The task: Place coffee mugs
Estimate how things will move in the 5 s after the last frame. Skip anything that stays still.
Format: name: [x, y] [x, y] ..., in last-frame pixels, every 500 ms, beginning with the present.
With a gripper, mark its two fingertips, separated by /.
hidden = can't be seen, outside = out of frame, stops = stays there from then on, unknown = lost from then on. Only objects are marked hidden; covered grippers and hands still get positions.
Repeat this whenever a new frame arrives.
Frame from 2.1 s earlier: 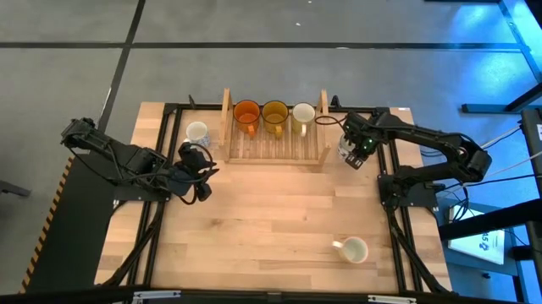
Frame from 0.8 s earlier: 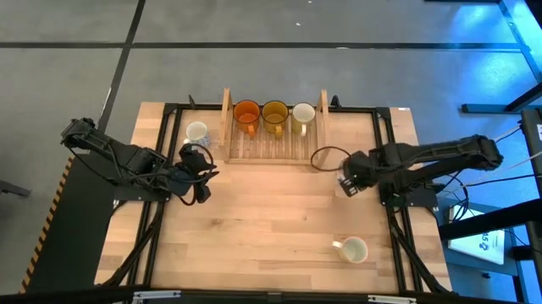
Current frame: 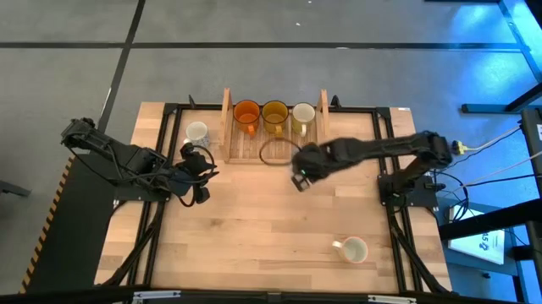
white mug with black pattern: [304, 167] [304, 150] [304, 147] stops
robot's left gripper: [217, 167]/[219, 172] [217, 168]/[219, 173] [217, 168]/[219, 173] [218, 167]/[219, 172] [218, 167]/[219, 172] [218, 167]/[219, 172] [218, 167]/[219, 172] [218, 167]/[219, 172] [220, 168]/[221, 172] [207, 151]/[210, 155] [193, 136]/[200, 143]
robot's right gripper: [309, 174]/[311, 173] [307, 156]/[309, 155] [308, 156]/[310, 155] [309, 155]/[311, 154] [305, 153]/[307, 152] [306, 154]/[310, 153] [306, 154]/[311, 152] [300, 146]/[308, 142] [298, 155]/[305, 149] [317, 192]/[321, 184] [324, 193]/[327, 185]

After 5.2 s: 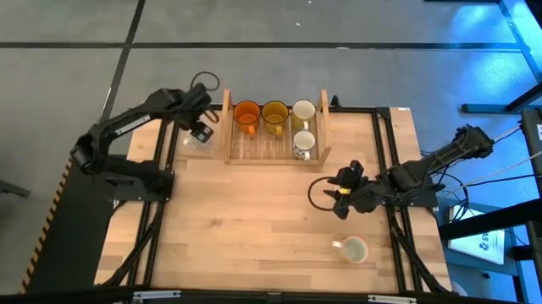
white mug with blue pattern: [198, 136] [198, 136] [198, 136] [196, 137] [201, 144] [215, 162] [237, 175] [256, 187] stops
robot's left gripper: [192, 126]/[199, 132] [188, 120]/[195, 126] [191, 126]/[197, 131] [192, 135]/[193, 135] [188, 138]/[188, 139] [207, 157]/[208, 158] [240, 181]/[240, 182] [250, 182]/[251, 183] [250, 183]/[253, 187] [239, 173]/[242, 179] [241, 201]/[243, 207]

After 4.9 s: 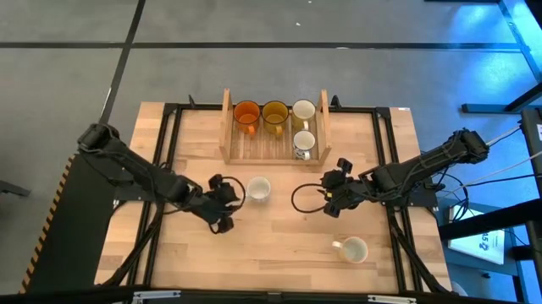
white mug with blue pattern: [258, 189] [258, 189] [258, 189] [261, 188] [257, 167] [250, 145] stops
robot's left gripper: [240, 198]/[242, 204] [243, 191]/[245, 199] [244, 193]/[246, 203] [251, 196]/[252, 201] [253, 181]/[255, 183] [249, 154]/[251, 155] [247, 152]/[250, 153] [246, 155]/[251, 155] [246, 155]/[253, 157] [248, 155]/[253, 161] [236, 180]/[237, 188]
robot's right gripper: [317, 190]/[320, 181] [317, 190]/[320, 182] [316, 188]/[320, 180] [317, 188]/[320, 180] [317, 177]/[321, 168] [317, 175]/[322, 167] [316, 175]/[321, 167] [316, 175]/[321, 168] [316, 177]/[321, 169] [309, 193]/[313, 185] [302, 223]/[304, 215]

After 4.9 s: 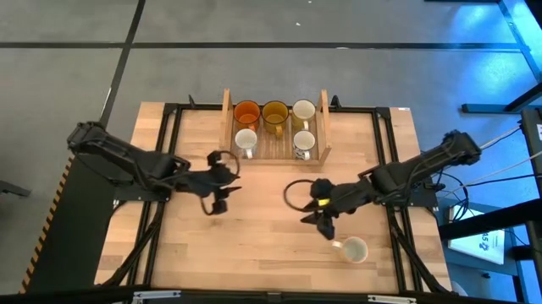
plain cream mug: [352, 250] [352, 250] hidden hidden hidden hidden hidden [321, 223] [303, 214] [285, 193] [278, 157]
robot's left gripper: [242, 178]/[243, 186] [225, 180]/[226, 189] stops
robot's right gripper: [301, 219]/[303, 210] [324, 260]/[331, 254] [344, 244]/[354, 243] [339, 244]/[349, 244] [340, 241]/[347, 241] [343, 240]/[344, 240] [327, 236]/[327, 236] [310, 229]/[310, 229] [296, 220]/[296, 220] [284, 204]/[284, 204] [276, 165]/[276, 165]

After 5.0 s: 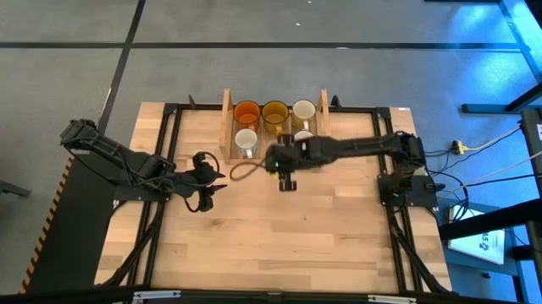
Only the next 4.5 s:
plain cream mug: [278, 157] [275, 144] stops
robot's left gripper: [225, 177]/[227, 186] [228, 176]/[229, 184] [228, 176]/[230, 184] [231, 175]/[232, 182] [218, 171]/[218, 171] [212, 168]/[212, 169] [212, 171]/[212, 171] [213, 178]/[213, 178] stops
robot's right gripper: [276, 165]/[276, 165] [276, 149]/[276, 149] [275, 151]/[275, 150] [282, 150]/[282, 141] [303, 150]/[304, 146] [332, 154]/[332, 153] [336, 166]/[336, 165] [336, 166]/[336, 165] [343, 166]/[343, 165] [341, 170]/[341, 169]

